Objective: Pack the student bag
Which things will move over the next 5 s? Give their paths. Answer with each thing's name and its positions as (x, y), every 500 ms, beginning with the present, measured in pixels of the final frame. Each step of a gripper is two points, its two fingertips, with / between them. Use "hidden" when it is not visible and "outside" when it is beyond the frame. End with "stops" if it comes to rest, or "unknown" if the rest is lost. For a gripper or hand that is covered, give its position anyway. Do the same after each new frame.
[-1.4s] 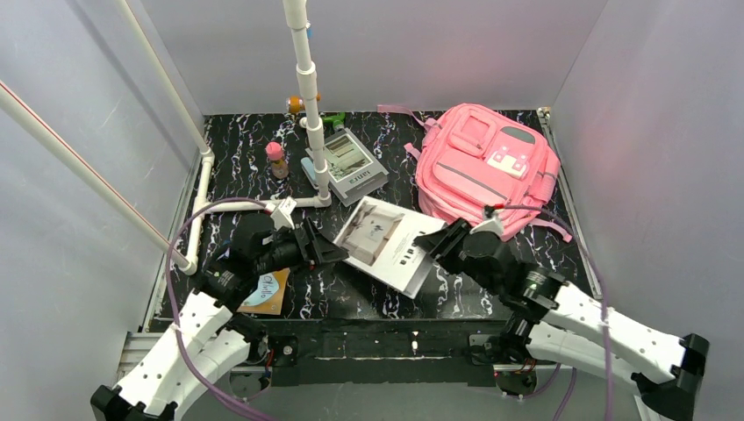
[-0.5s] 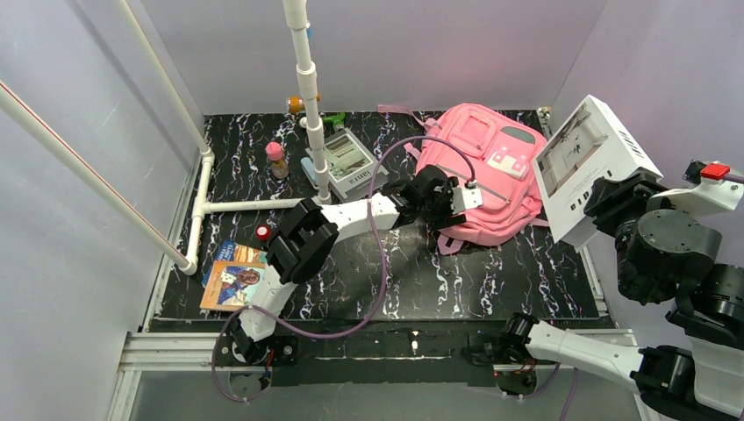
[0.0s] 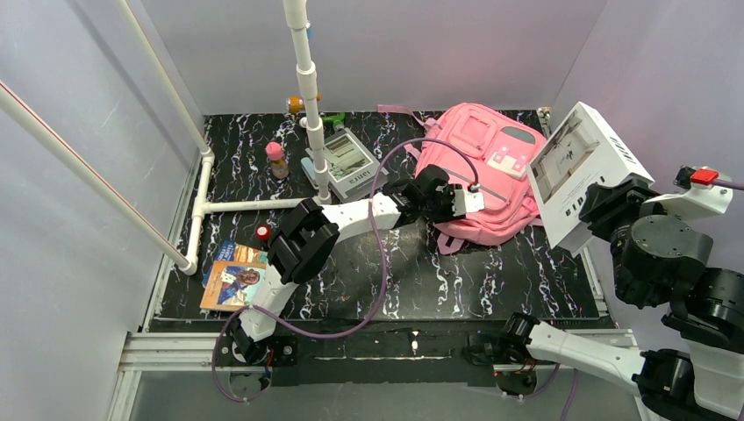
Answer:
white book: (588, 177) (585, 177) (581, 177) (578, 177) (577, 177) (576, 178) (564, 185) (536, 202) (511, 239) (499, 230) (484, 217)
pink backpack: (479, 174) (479, 174) (479, 174) (479, 173) (478, 173) (478, 172) (465, 175) (435, 182) (440, 183) (444, 185) (448, 191)
robot's left gripper: (449, 202)/(450, 214) (448, 198)/(451, 210) (449, 194)/(452, 211) (453, 191)/(456, 203) (451, 194)/(454, 207) (451, 194)/(454, 207) (448, 196)/(449, 198) (426, 167)/(428, 168) (445, 168)/(447, 169) (449, 169)/(451, 171) (460, 175)/(463, 175)
robot's right gripper: (594, 184)/(615, 193) (589, 185)/(610, 193) (588, 185)/(608, 193) (585, 184)/(605, 192) (588, 185)/(607, 193) (586, 185)/(605, 194) (590, 189)/(609, 197) (563, 211)/(575, 217) (541, 247)/(547, 255) (525, 233)/(528, 246) (505, 224)/(507, 236)

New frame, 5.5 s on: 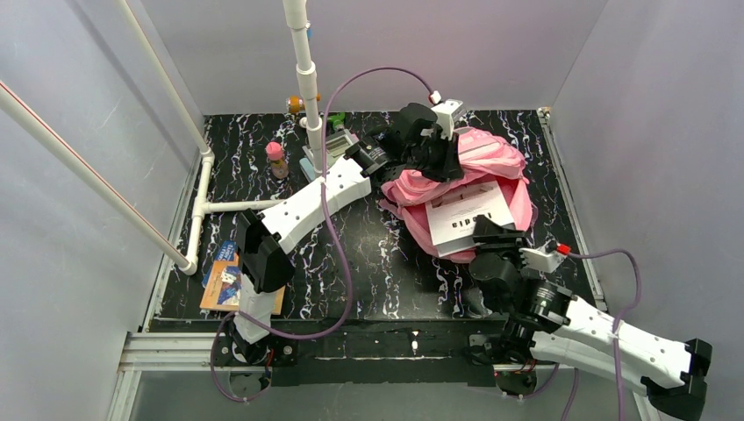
white book: (466, 209) (461, 190) hidden hidden hidden hidden hidden hidden hidden hidden hidden
grey book: (348, 165) (348, 165) (348, 165) (348, 165) (348, 165) (348, 165) (348, 167) (350, 171) (360, 190) (380, 235) (387, 265)
robot's left gripper: (462, 174)/(465, 175) (462, 182)/(464, 183) (458, 190)/(460, 191) (471, 190)/(473, 191) (463, 212)/(476, 217) (373, 196)/(400, 210) (325, 214)/(355, 230) (327, 214)/(357, 230) (338, 216)/(367, 231) (341, 234)/(370, 242) (348, 260)/(364, 254)
robot's right gripper: (482, 216)/(486, 227) (483, 194)/(485, 206) (466, 208)/(478, 234) (508, 227)/(528, 251) (504, 191)/(536, 209) (415, 158)/(445, 162) (339, 140)/(364, 141) (339, 141)/(358, 139) (372, 177)/(384, 178) (390, 219)/(407, 220) (398, 247)/(423, 247)

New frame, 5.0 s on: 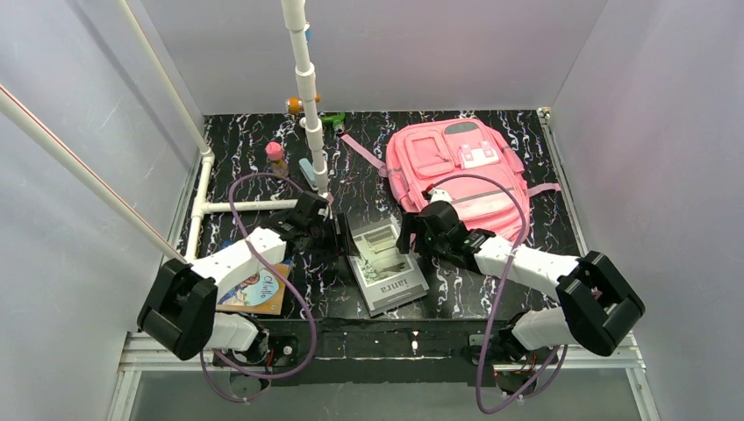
grey book: (387, 265) (392, 264) (386, 257) (387, 258) (389, 257) (390, 255) (391, 253) (378, 250) (421, 185) (541, 153) (580, 166)
robot's left gripper: (339, 259)/(359, 253) (361, 260)/(363, 259) (358, 248)/(360, 247) (359, 243)/(360, 242) (360, 244)/(361, 242) (361, 242)/(362, 241) (362, 243)/(363, 241) (362, 249)/(363, 248) (342, 233)/(353, 228) (395, 231)/(412, 246) (442, 238)/(447, 258)
robot's right gripper: (399, 243)/(424, 242) (396, 255)/(419, 256) (399, 250)/(425, 250) (401, 265)/(427, 262) (410, 270)/(432, 287) (409, 271)/(416, 298) (410, 260)/(412, 286) (411, 256)/(410, 269) (395, 246)/(399, 255) (468, 175)/(487, 180) (578, 177)/(599, 188)

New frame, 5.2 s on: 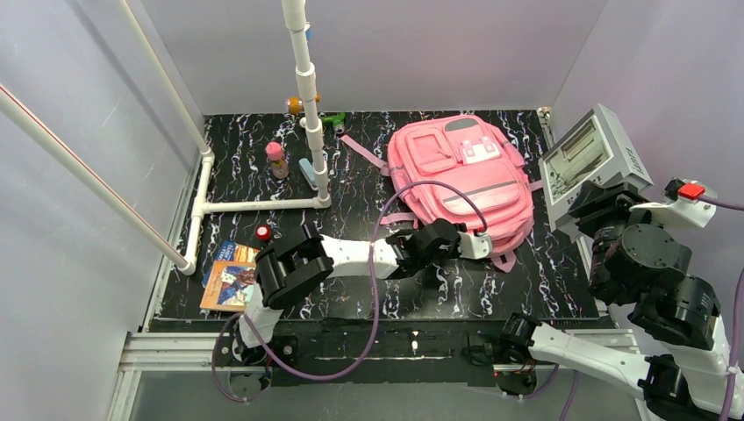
grey book: (593, 170) (553, 199) (513, 229) (456, 246) (466, 230) (457, 222) (446, 212) (438, 205) (435, 203) stops
pink backpack: (460, 185) (456, 179) (451, 173) (446, 174) (434, 182) (430, 193) (428, 196) (425, 196) stops
robot's left gripper: (449, 227)/(451, 235) (445, 198)/(447, 200) (423, 174)/(425, 176) (422, 175)/(424, 176) (412, 173)/(414, 174) (408, 193)/(410, 194) (409, 202)/(410, 203) (409, 205)/(411, 206) (408, 207)/(410, 209) stops
robot's right gripper: (589, 181)/(608, 192) (567, 194)/(587, 203) (531, 232)/(544, 240) (471, 243)/(479, 254) (496, 235)/(495, 248) (478, 222)/(479, 234) (460, 206)/(460, 219) (452, 188)/(453, 199) (440, 200)/(455, 220) (458, 228)/(487, 238) (448, 210)/(476, 192)

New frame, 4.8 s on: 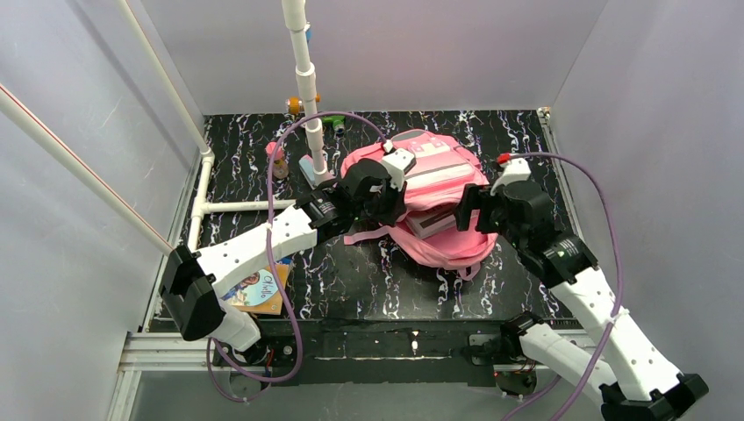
grey book: (431, 206) (430, 207) (428, 211) (429, 213) (430, 213) (433, 214) (433, 221) (431, 229) (437, 221) (437, 222) (431, 220)
pink backpack: (422, 198) (422, 200) (420, 205) (420, 208) (421, 209) (424, 211) stops
robot's left gripper: (403, 207)/(405, 208) (405, 211)/(407, 213) (371, 210)/(394, 229) (349, 216)/(371, 224) (372, 212)/(382, 220) (384, 223)/(386, 225) (382, 237)/(384, 238) (383, 251)/(385, 251) (358, 225)/(379, 215) (362, 221)/(370, 207) (365, 221)/(381, 213)
robot's right gripper: (455, 209)/(486, 206) (439, 206)/(456, 184) (443, 196)/(443, 196) (446, 197)/(446, 197) (445, 197)/(445, 197) (445, 197)/(445, 197) (455, 201)/(455, 201) (444, 220)/(444, 220) (451, 205)/(451, 205) (451, 204)/(451, 204) (437, 207)/(437, 207)

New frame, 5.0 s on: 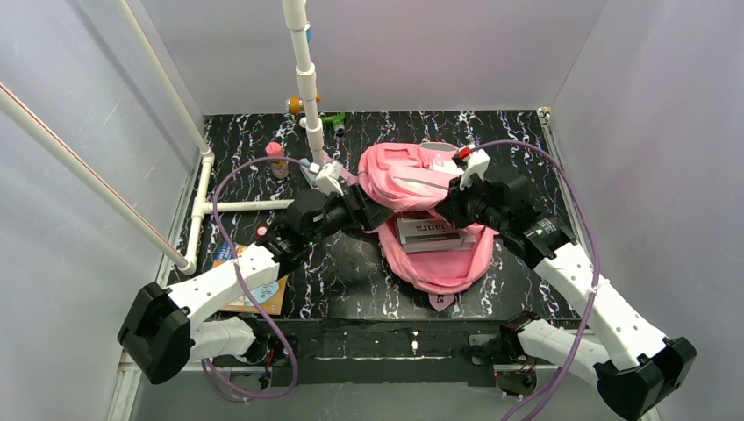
grey book: (431, 220) (425, 220) (422, 219) (413, 213) (407, 209) stops
pink backpack: (428, 215) (422, 214) (422, 213) (410, 205) (402, 199) stops
robot's left gripper: (374, 213)/(394, 211) (401, 192)/(419, 228) (404, 204)/(405, 207) (390, 201)/(392, 204) (392, 203)/(394, 205) stops
robot's right gripper: (438, 206)/(438, 206) (417, 213)/(417, 213) (422, 211)/(442, 205) (496, 190)/(521, 204) (471, 185)/(480, 196) (460, 183)/(468, 189) (461, 191)/(462, 192) stops

